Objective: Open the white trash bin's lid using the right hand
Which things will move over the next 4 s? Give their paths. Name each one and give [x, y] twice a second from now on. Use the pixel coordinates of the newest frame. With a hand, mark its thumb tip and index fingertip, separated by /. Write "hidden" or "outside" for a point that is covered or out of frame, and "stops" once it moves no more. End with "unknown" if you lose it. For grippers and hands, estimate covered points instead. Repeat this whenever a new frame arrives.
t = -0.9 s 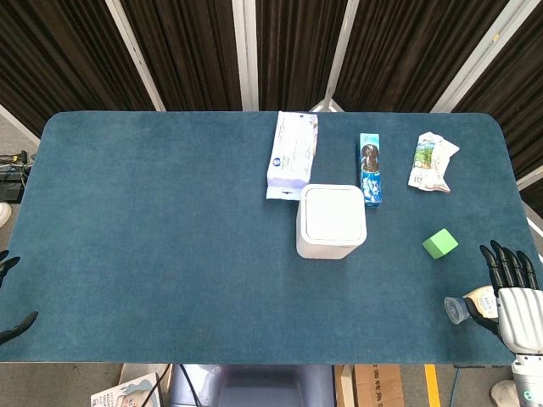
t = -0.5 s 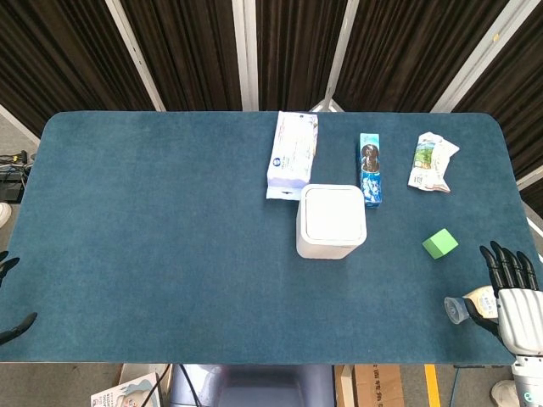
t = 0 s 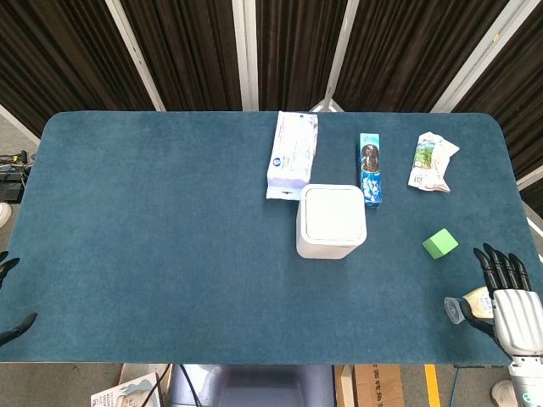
white trash bin lid: [334, 214] [334, 214] [334, 214] [334, 214] [334, 214] [334, 214] [335, 197] [336, 187] [336, 187]
left robot hand: [36, 314]/[19, 259] [34, 311]/[14, 257] [31, 310]/[10, 257] [30, 309]/[8, 255] [29, 309]/[7, 255] [29, 309]/[7, 255] [30, 309]/[7, 255] [32, 310]/[11, 257] [34, 312]/[15, 259]
right robot hand: [462, 301]/[475, 249] [428, 297]/[429, 241] [390, 273]/[384, 218] [361, 266]/[350, 217] [355, 270]/[344, 227] [353, 271]/[342, 231] [376, 265]/[375, 213] [425, 276]/[436, 220] [461, 291]/[475, 238]

